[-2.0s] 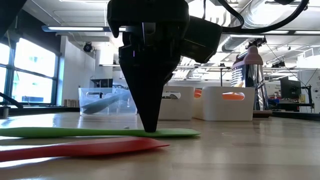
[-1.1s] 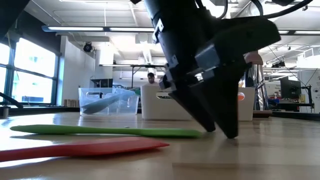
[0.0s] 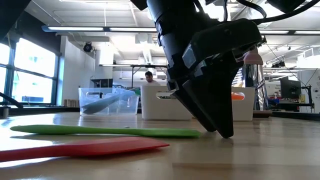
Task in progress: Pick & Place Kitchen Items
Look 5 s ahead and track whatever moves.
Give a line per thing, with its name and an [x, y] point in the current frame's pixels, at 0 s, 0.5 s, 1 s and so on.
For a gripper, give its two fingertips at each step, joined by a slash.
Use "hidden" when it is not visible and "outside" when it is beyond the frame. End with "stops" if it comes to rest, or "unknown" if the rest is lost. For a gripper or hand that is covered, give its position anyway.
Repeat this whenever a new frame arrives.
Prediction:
green silicone spatula: [106, 131] [106, 131] [106, 131] [107, 131] [106, 131] [100, 129] [75, 122] [73, 107] [104, 87] [159, 24] hidden
robot's left gripper: outside outside outside outside outside outside [114, 166]/[110, 173] [116, 101]/[116, 102] [140, 75]/[140, 75] outside outside

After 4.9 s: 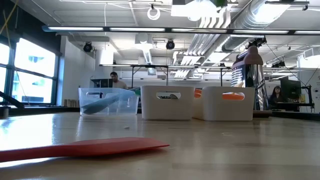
green silicone spatula: hidden hidden hidden hidden [279, 12] [251, 18] [228, 54] [216, 85] [214, 98] [216, 107] [216, 109]
orange plastic utensil: [219, 95] [219, 95] [219, 95] [219, 95] [219, 95] [219, 95] [219, 95] [208, 93] [201, 91] stops
robot's left gripper: outside outside outside outside outside outside [144, 21]/[150, 18] [124, 51]/[127, 53] [123, 53]/[125, 55] [122, 53]/[125, 55] [111, 54]/[113, 56]
robot's right gripper: outside outside outside outside outside [250, 14]/[250, 15] [219, 42]/[219, 42] [211, 87]/[211, 87] [208, 98]/[209, 98] [211, 97]/[216, 99] [214, 59]/[220, 63]

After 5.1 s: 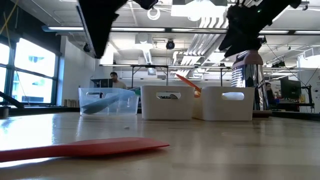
red silicone spatula: [70, 150] [70, 150] [70, 150] [70, 150] [70, 150] [70, 150] [70, 150] [70, 149] [69, 147] [62, 136] [69, 112]
robot's left gripper: [101, 55]/[103, 54] [106, 39]/[120, 21] [103, 68]/[114, 51] [131, 66]/[151, 45] [111, 88]/[132, 75] [103, 110]/[122, 103] [107, 111]/[125, 108] [107, 130]/[124, 133] [100, 148]/[116, 160] outside outside
robot's right gripper: [218, 52]/[223, 58] [240, 49]/[242, 57] [254, 44]/[253, 53] [264, 45]/[260, 54] [275, 43]/[269, 53] [277, 42]/[271, 51] [277, 42]/[271, 51] [277, 42]/[271, 51] [277, 42]/[271, 51] [278, 42]/[272, 51] [280, 41]/[274, 51]

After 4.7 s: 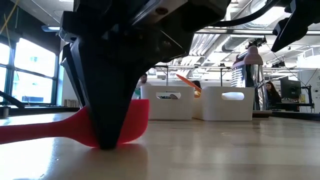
red silicone spatula: [58, 129] [77, 101] [119, 65] [225, 9] hidden hidden hidden hidden [297, 38] [268, 51] [239, 65]
robot's left gripper: outside outside [178, 62]/[180, 61] outside outside outside outside outside outside [196, 24]/[215, 20] [189, 55]/[206, 58]
robot's right gripper: [281, 41]/[273, 51] [281, 40]/[274, 50] [316, 6]/[293, 28] outside outside outside outside outside [304, 56]/[303, 56] [263, 30]/[263, 31] [213, 22]/[213, 23]

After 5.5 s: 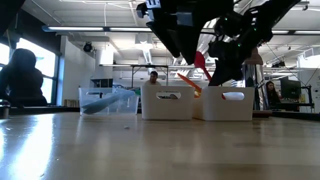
red silicone spatula: [210, 78] [207, 94] [208, 100] stops
robot's left gripper: [178, 54]/[191, 60] [156, 62]/[162, 69] [150, 67]/[151, 73] [159, 25]/[157, 27] outside outside [92, 1]/[92, 1] [69, 26]/[69, 26] [56, 18]/[56, 18] [59, 10]/[59, 10] [62, 7]/[62, 7]
robot's right gripper: [208, 84]/[209, 84] [215, 95]/[216, 97] [208, 82]/[212, 88] [234, 4]/[233, 8] outside [260, 16]/[260, 16] [251, 31]/[251, 31] [250, 40]/[250, 40] [250, 44]/[250, 44] stops

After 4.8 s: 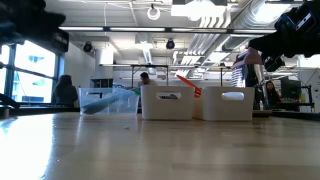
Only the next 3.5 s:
robot's left gripper: [61, 10]/[61, 10] [59, 8]/[59, 8] [52, 22]/[52, 22] [53, 24]/[53, 24] stops

